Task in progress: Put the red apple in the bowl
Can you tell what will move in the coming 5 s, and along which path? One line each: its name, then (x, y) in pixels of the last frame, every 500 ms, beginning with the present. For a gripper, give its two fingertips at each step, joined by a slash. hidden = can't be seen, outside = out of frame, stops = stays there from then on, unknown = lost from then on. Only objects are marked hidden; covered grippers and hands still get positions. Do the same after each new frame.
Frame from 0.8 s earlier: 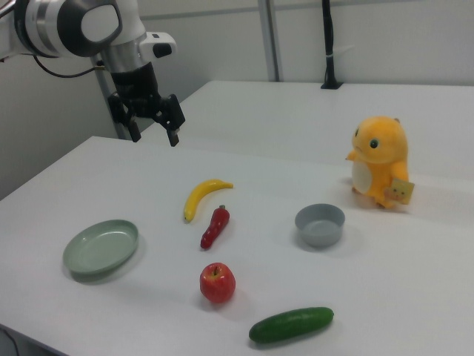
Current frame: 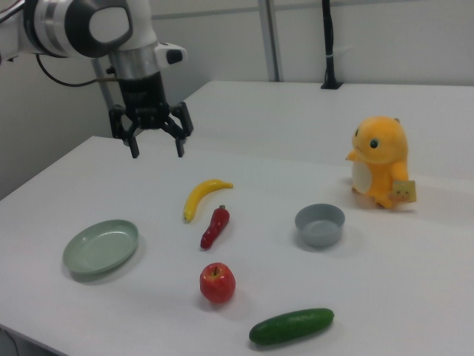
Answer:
red apple: (218, 283) (218, 283) (218, 283) (218, 283) (219, 282) (220, 282) (233, 251) (256, 196) (283, 200) (311, 208) (322, 215)
gripper: (181, 156)/(139, 157) (212, 186)/(167, 195) (225, 230)/(182, 241) (237, 271)/(198, 287) (242, 281)/(205, 297) (238, 285)/(209, 298) (242, 259)/(211, 269) (272, 201)/(241, 206) (316, 191)/(286, 195) (338, 212)/(310, 216) (339, 220)/(310, 224)

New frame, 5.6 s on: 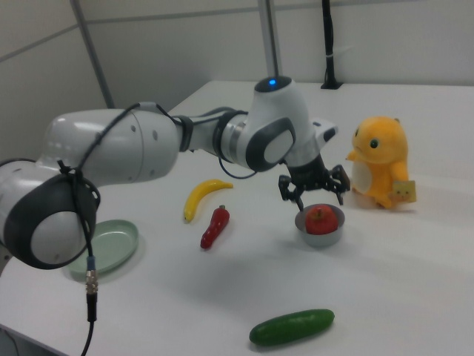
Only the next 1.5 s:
gripper: (341, 203)/(305, 209) (293, 144)/(255, 143) (186, 130)/(158, 121) (170, 143)/(138, 138)

